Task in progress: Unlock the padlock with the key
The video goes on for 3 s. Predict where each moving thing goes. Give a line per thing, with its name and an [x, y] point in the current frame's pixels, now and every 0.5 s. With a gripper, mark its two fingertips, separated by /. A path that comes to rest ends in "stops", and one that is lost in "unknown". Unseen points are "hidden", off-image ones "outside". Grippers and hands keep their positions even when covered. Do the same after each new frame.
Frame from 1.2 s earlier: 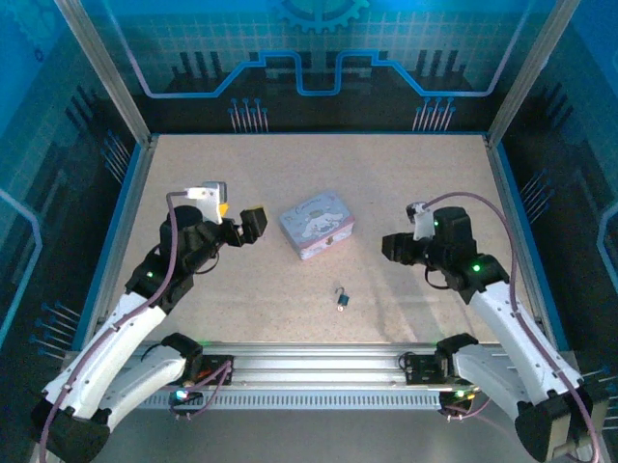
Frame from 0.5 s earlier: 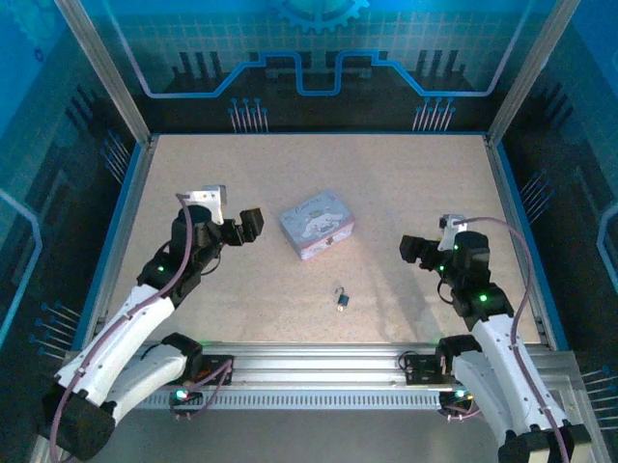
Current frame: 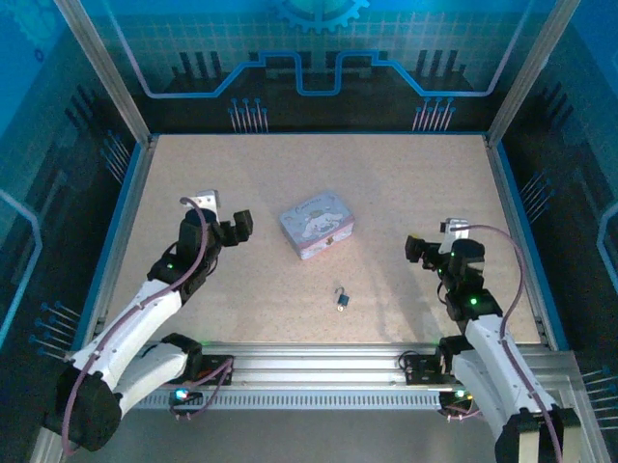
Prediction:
robot's right gripper: [415, 235]/[449, 238] [409, 230]/[443, 230] [404, 219]/[438, 215] [399, 213]/[432, 209] stops

